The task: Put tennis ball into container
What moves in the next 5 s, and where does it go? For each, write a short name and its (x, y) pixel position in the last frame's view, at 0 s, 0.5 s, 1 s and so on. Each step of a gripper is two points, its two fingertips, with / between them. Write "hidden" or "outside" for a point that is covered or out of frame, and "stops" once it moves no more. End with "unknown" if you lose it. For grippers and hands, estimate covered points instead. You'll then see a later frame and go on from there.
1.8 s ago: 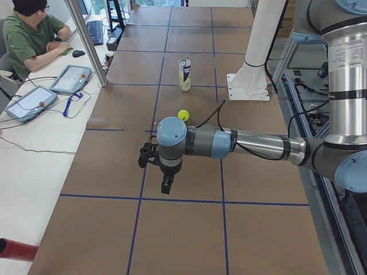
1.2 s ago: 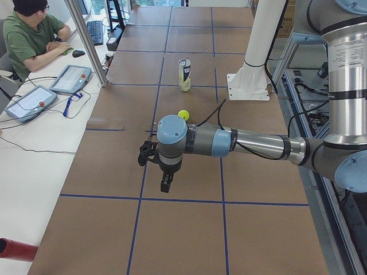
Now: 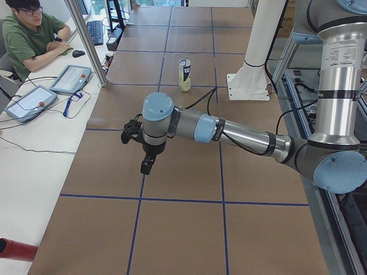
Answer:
yellow tennis ball: hidden hidden hidden (183, 116) (183, 116) (183, 116) (183, 116) (183, 116) (183, 112) (183, 106) (181, 97)
black robot gripper: (144, 174)/(149, 166) (155, 153)/(159, 147) (166, 133)/(169, 128) (177, 113)/(179, 109) (180, 114)/(182, 110) (182, 116)/(184, 112) (183, 118)/(183, 113) (185, 121)/(182, 114) (185, 118)/(182, 110) (184, 112)/(182, 104) (183, 103)/(180, 95)

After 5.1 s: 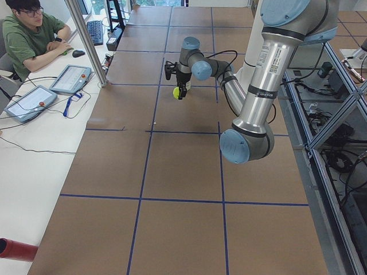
yellow tennis ball: (179, 93) (180, 78) (180, 64) (182, 61) (183, 59) (185, 57) (185, 64) stops
black robot gripper: (181, 99)/(178, 91) (182, 83)/(179, 76) (182, 69)/(180, 62) (184, 66)/(181, 59) (186, 63)/(182, 57) (188, 61)/(183, 55) (189, 61)/(183, 53) (180, 70)/(178, 62) (172, 78)/(172, 72) (167, 104)/(169, 98) (165, 147)/(168, 140)

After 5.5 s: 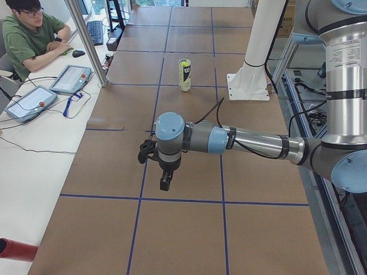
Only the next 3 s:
black robot gripper: (164, 190)/(167, 182) (166, 193)/(168, 185) (167, 197)/(170, 188) stops

